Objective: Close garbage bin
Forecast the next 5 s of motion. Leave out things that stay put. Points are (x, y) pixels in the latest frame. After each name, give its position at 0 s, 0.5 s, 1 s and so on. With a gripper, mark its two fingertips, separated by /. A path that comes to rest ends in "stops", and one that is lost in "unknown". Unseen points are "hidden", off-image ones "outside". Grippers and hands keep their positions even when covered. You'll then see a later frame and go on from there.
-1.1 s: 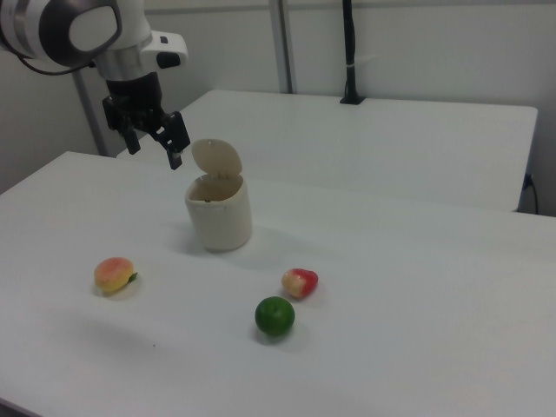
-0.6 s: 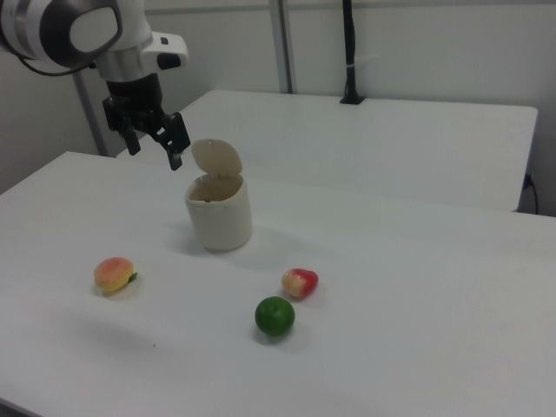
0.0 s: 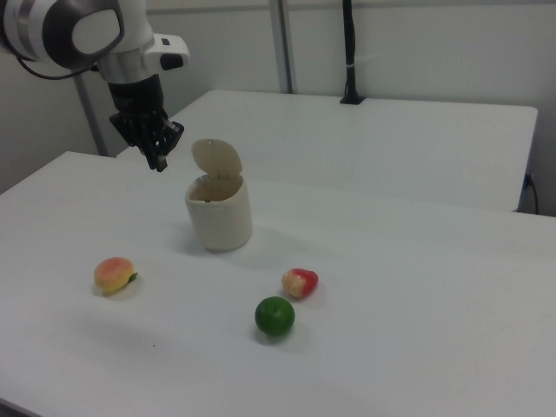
cream garbage bin lid: (217, 158) (217, 158) (217, 158) (217, 158) (217, 158) (217, 158) (217, 159) (217, 159) (216, 170) (215, 179) (215, 184)
gripper: (166, 170)/(157, 167) (157, 163)/(157, 163) (171, 158)/(171, 158) (200, 132)/(199, 132) (210, 109)/(210, 109) (217, 116)/(217, 116) (222, 130)/(222, 130) (223, 142)/(223, 141) (214, 158)/(213, 158) (212, 177)/(212, 177) (213, 188)/(212, 188)

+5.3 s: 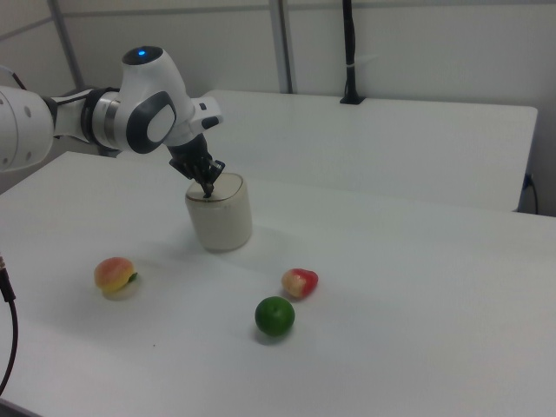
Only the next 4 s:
gripper: (212, 191)/(212, 191) (213, 194)/(213, 194) (213, 195)/(213, 194) (211, 185)/(210, 185) (200, 162)/(200, 162) (178, 154)/(160, 148) (167, 162)/(128, 148) (180, 162)/(142, 154) (191, 162)/(153, 153)

